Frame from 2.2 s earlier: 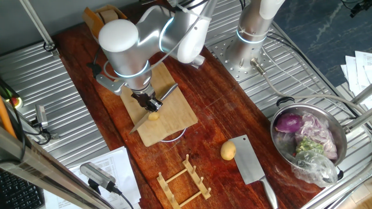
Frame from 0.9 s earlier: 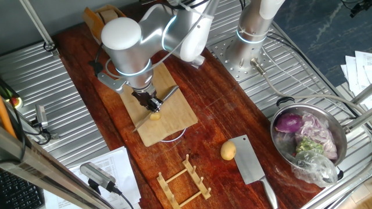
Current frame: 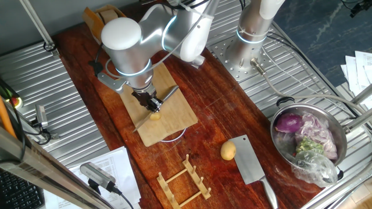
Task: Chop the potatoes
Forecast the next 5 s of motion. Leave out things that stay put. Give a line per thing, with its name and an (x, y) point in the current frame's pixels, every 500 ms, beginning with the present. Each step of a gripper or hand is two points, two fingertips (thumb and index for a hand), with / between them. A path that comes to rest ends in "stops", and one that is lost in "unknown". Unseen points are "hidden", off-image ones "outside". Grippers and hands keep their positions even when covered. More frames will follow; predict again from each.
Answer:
steel kitchen knife: (155, 109) (156, 109) (156, 109) (156, 109) (156, 109) (156, 109) (156, 109) (156, 109) (156, 109) (157, 109) (163, 107)
gripper: (152, 111)/(151, 110) (152, 111)/(151, 110) (162, 102)/(158, 100) (164, 102)/(160, 99) (171, 100)/(161, 95) (177, 101)/(159, 94) (176, 101)/(158, 95) (173, 101)/(160, 97) (174, 100)/(161, 96) (170, 100)/(164, 98) (169, 99)/(165, 98)

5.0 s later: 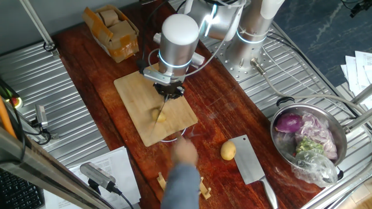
human hand: (173, 147)/(178, 132) (156, 129)/(159, 114) (153, 128)/(159, 110) outside outside outside outside outside outside outside outside

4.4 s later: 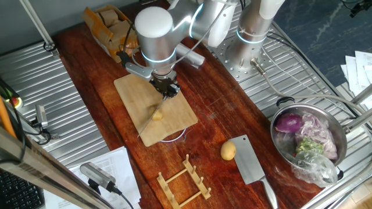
gripper: (168, 97)/(165, 96) (168, 97)/(165, 96) (169, 97)/(165, 96) (171, 95)/(167, 93) (167, 99)/(163, 97) (164, 101)/(159, 99) (164, 102)/(160, 100) (161, 106)/(157, 104) (161, 106)/(157, 104) (160, 108)/(156, 106) (158, 109)/(157, 108)

